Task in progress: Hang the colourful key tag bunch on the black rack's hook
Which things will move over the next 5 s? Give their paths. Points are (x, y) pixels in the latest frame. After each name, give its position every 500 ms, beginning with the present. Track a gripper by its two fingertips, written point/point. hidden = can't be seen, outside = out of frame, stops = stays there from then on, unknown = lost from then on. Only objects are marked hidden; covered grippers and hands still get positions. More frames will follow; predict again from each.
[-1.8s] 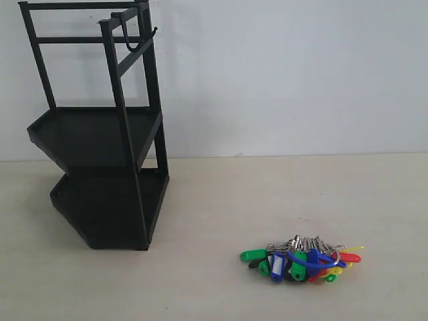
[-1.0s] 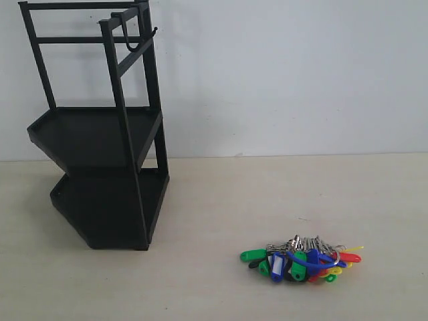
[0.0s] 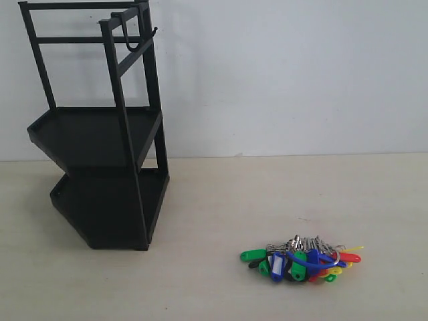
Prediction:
colourful key tag bunch: (302, 259) (302, 259) (302, 259) (302, 259) (302, 259) (302, 259) (302, 259) (302, 259) (303, 259) (305, 258) (320, 236)
robot's right gripper: outside outside outside (330, 219)/(330, 215) (306, 291)/(309, 249) (305, 287)/(305, 248) (309, 280)/(309, 242) (306, 276)/(307, 239) (301, 263)/(301, 252) (305, 257)/(305, 254) (285, 219)/(286, 216)

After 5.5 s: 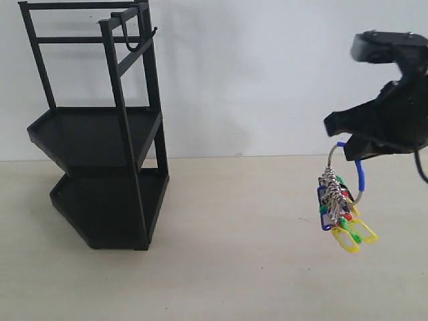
colourful key tag bunch: (344, 199) (325, 155) (307, 111) (274, 107) (265, 98) (254, 94) (238, 96) (218, 92) (202, 99) (180, 104) (152, 102)
robot's right gripper: (347, 153)/(350, 153) (356, 94)/(357, 96) (348, 57)/(348, 60) (304, 34)/(305, 37) (294, 24)/(295, 26) (273, 35)/(274, 37) (254, 26)/(255, 28) (227, 23)/(229, 24) (196, 44)/(199, 45) (161, 43)/(164, 44) (133, 30)/(136, 31)

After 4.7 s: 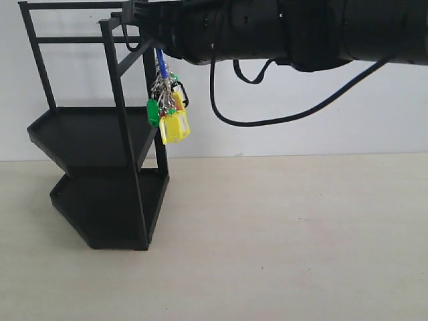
colourful key tag bunch: (167, 98) (142, 106) (140, 109) stops
robot's right gripper: (153, 36)/(156, 37) (122, 43)/(125, 44) (121, 50)/(125, 51) outside/(162, 8) (347, 87)/(347, 87) outside outside outside outside outside outside

